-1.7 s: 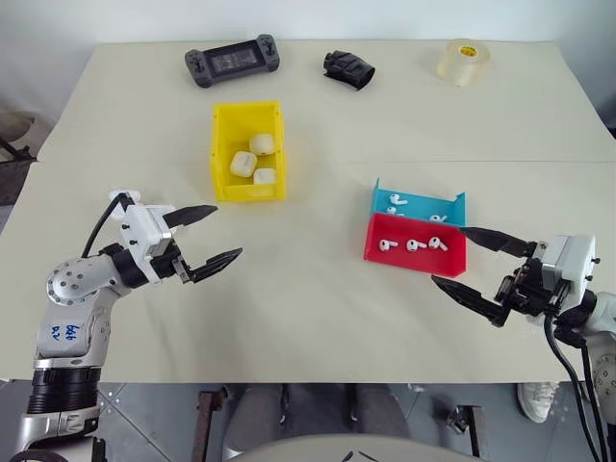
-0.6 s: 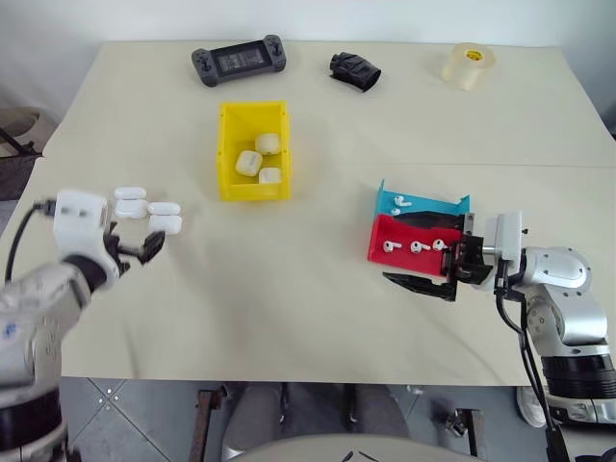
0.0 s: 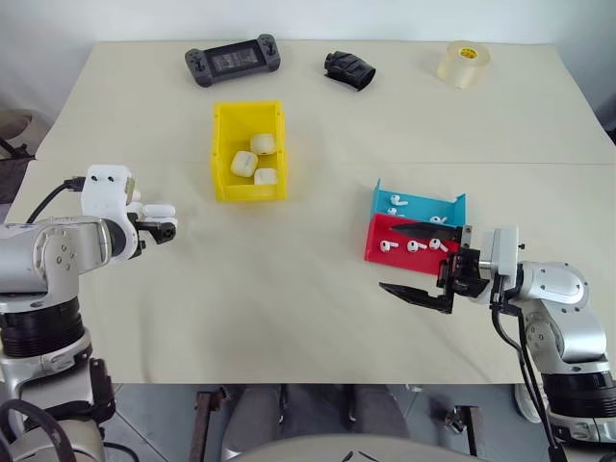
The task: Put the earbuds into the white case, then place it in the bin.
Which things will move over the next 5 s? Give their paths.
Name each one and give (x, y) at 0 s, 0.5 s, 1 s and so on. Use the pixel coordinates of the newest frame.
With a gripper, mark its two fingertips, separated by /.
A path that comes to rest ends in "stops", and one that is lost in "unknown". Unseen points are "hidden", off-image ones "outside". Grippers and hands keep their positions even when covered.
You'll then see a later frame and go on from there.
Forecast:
white earbud case: (160, 219) (159, 218) (158, 217) (164, 210) (228, 241) (293, 273) (345, 299) stops
white earbud: (398, 200) (396, 200) (394, 200) (393, 199) (396, 201) (400, 203) (404, 204) (405, 202) (404, 196) (405, 190) (406, 186)
red and blue tray: (417, 231) (415, 230) (413, 230) (412, 229) (415, 231) (419, 232) (422, 234) (424, 233) (425, 225) (424, 220) (424, 216)
left gripper: (135, 221)/(174, 227) (137, 220)/(176, 225) (139, 219)/(178, 224) (144, 216)/(184, 219) (217, 236)/(245, 258) (290, 256)/(306, 297) (349, 273)/(355, 329) stops
right gripper: (389, 227)/(378, 283) (389, 226)/(377, 282) (390, 225)/(375, 281) (392, 223)/(376, 278) (426, 229)/(409, 282) (461, 235)/(441, 285) (481, 238)/(460, 285) (444, 231)/(428, 272) (443, 236)/(431, 266) (439, 238)/(431, 258) (436, 238)/(430, 252)

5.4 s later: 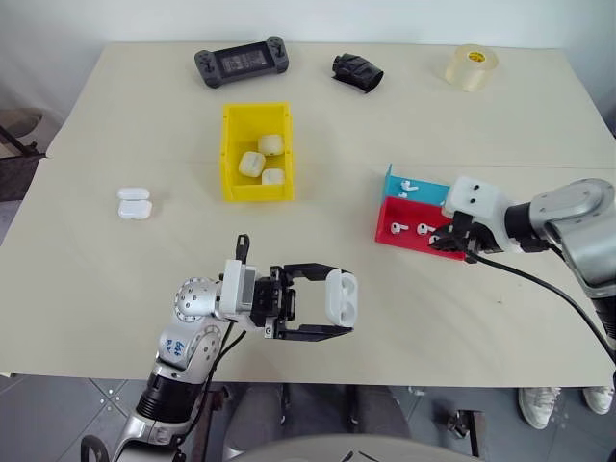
white earbud case: (342, 298) (330, 285) (327, 269) (327, 252) (328, 251) (329, 250) (319, 262) (305, 275) (314, 278) (321, 279) (321, 282)
white earbud: (435, 240) (403, 220) (361, 228) (334, 228) (339, 233) (345, 238) (327, 250) (313, 265) (321, 266) (327, 268) (327, 270)
left gripper: (347, 271)/(353, 329) (331, 258)/(343, 316) (329, 244)/(341, 301) (326, 231)/(342, 286) (328, 231)/(343, 284) (329, 230)/(344, 283) (320, 240)/(333, 294) (306, 252)/(318, 305) (314, 255)/(328, 307) (321, 256)/(336, 308) (321, 259)/(337, 311)
right gripper: (434, 232)/(429, 245) (397, 213)/(393, 228) (358, 218)/(351, 233) (332, 217)/(323, 233) (338, 222)/(330, 238) (345, 227)/(336, 244) (386, 235)/(368, 260) (493, 244)/(459, 277) (477, 192)/(452, 228) (458, 166)/(443, 202) (446, 179)/(440, 213)

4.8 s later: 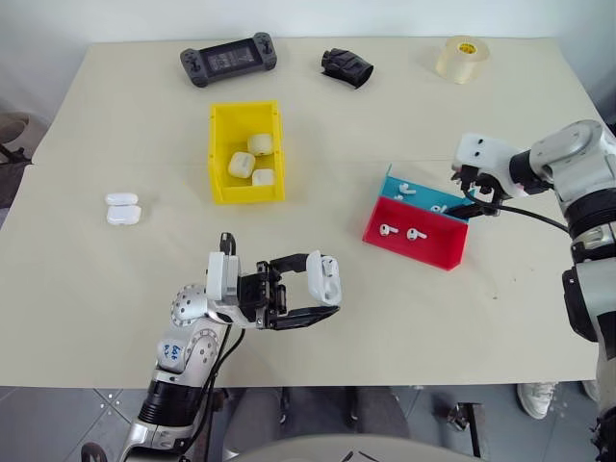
white earbud case: (323, 279) (318, 286) (316, 284) (315, 282) (316, 277) (316, 272) (317, 270) (318, 268) stops
white earbud: (329, 268) (323, 274) (322, 272) (321, 269) (321, 265) (322, 260) (323, 258) (324, 256) stops
white earbud: (438, 209) (436, 211) (436, 209) (435, 208) (435, 208) (434, 209) (443, 189) (485, 97) (509, 68) (502, 66) (498, 65)
left gripper: (323, 257)/(340, 308) (317, 263)/(333, 315) (315, 261)/(332, 312) (314, 259)/(331, 310) (314, 255)/(333, 305) (314, 250)/(334, 300) (314, 249)/(334, 299) (316, 246)/(335, 296) stops
right gripper: (451, 178)/(444, 213) (438, 181)/(435, 215) (436, 190)/(435, 215) (433, 199)/(434, 216) (430, 202)/(438, 218) (429, 204)/(440, 219) (431, 205)/(436, 213) (436, 195)/(437, 203) (416, 182)/(410, 198) (408, 180)/(400, 196) (403, 180)/(397, 194)

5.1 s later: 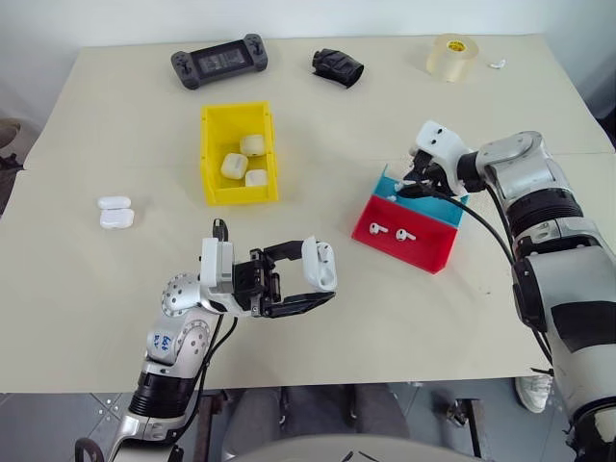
white earbud case: (319, 265) (319, 266) (315, 263) (313, 258) (313, 239) (316, 224) (317, 218) (319, 218) (308, 227) (301, 243) (305, 247)
white earbud: (324, 253) (324, 254) (321, 251) (319, 247) (320, 228) (321, 213) (323, 207) (325, 206) (314, 216) hidden hidden
white earbud: (401, 188) (400, 187) (393, 167) (403, 178) (353, 203) (318, 217) (324, 216) (329, 220) (317, 234) hidden hidden
left gripper: (318, 244)/(335, 294) (318, 244)/(335, 295) (313, 241)/(332, 292) (311, 237)/(329, 287) (311, 221)/(330, 269) (313, 210)/(333, 255) (314, 205)/(335, 248) (316, 204)/(336, 247) (306, 210)/(322, 255) (305, 225)/(310, 265) (307, 228)/(313, 268)
right gripper: (402, 180)/(397, 193) (396, 182)/(392, 191) (392, 163)/(388, 172) (399, 170)/(398, 185) (350, 193)/(346, 208) (317, 206)/(311, 220) (325, 206)/(320, 220) (330, 209)/(323, 223) (359, 226)/(347, 256) (377, 240)/(366, 270) (354, 249)/(349, 265)

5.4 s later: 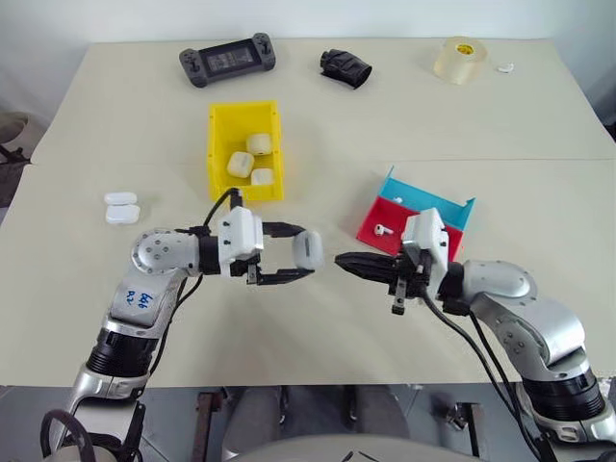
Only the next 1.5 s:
white earbud case: (308, 250) (239, 160) (252, 156) (260, 154)
white earbud: (506, 68) (518, 75) (515, 71) (505, 71)
left gripper: (309, 231)/(315, 270) (225, 153)/(258, 171) (234, 124)/(275, 144) (184, 190)/(215, 228)
right gripper: (336, 256)/(335, 261) (392, 232)/(372, 269) (398, 218)/(373, 262) (409, 224)/(386, 269)

